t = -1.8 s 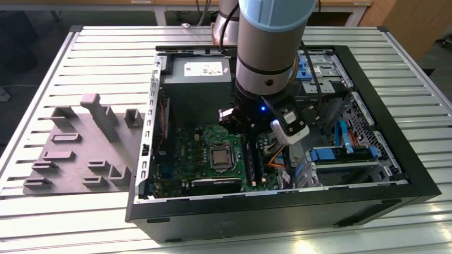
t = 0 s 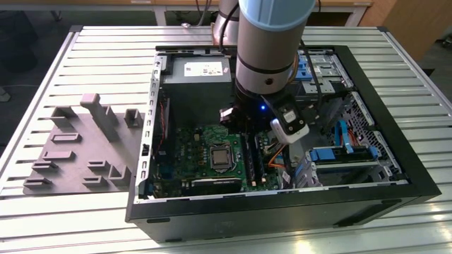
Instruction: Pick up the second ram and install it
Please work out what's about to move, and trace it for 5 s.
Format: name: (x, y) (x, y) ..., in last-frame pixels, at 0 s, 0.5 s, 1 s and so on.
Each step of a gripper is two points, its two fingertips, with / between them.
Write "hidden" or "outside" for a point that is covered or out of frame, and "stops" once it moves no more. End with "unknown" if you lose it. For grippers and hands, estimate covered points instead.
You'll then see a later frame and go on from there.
gripper: (251, 141)/(250, 141) (251, 139)/(250, 139) (250, 138)/(250, 138) (250, 137)/(250, 137) (250, 136)/(250, 136) (250, 135)/(249, 135) (249, 134)/(249, 134) stops

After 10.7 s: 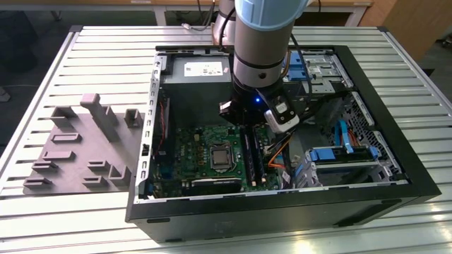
gripper: (248, 133)/(248, 133) (248, 133)/(248, 133) (248, 133)/(248, 133) (248, 132)/(248, 132) (249, 129)/(248, 129) (249, 128)/(249, 128) (249, 130)/(249, 130) (250, 134)/(250, 134) (251, 140)/(251, 140) (252, 145)/(252, 145) (253, 149)/(253, 149)

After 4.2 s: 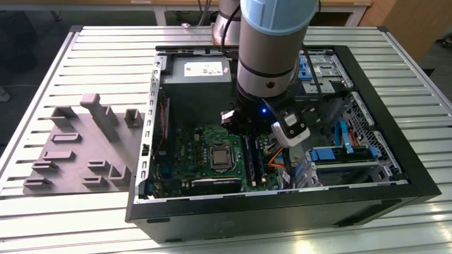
gripper: (252, 142)/(251, 142) (252, 147)/(252, 147) (253, 151)/(253, 151) (254, 155)/(254, 155) (254, 159)/(254, 159) (255, 161)/(254, 161) (255, 161)/(254, 161) stops

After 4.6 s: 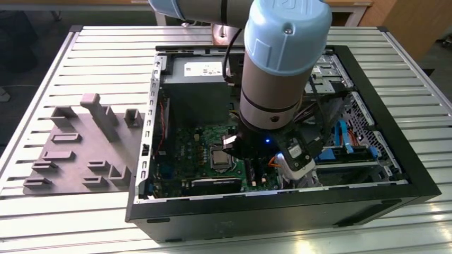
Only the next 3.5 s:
gripper: (254, 164)/(253, 164) (254, 165)/(253, 165) (254, 165)/(253, 165) (254, 165)/(253, 165) (254, 163)/(254, 163) (255, 159)/(255, 159) (256, 158)/(255, 158) (255, 154)/(255, 154)

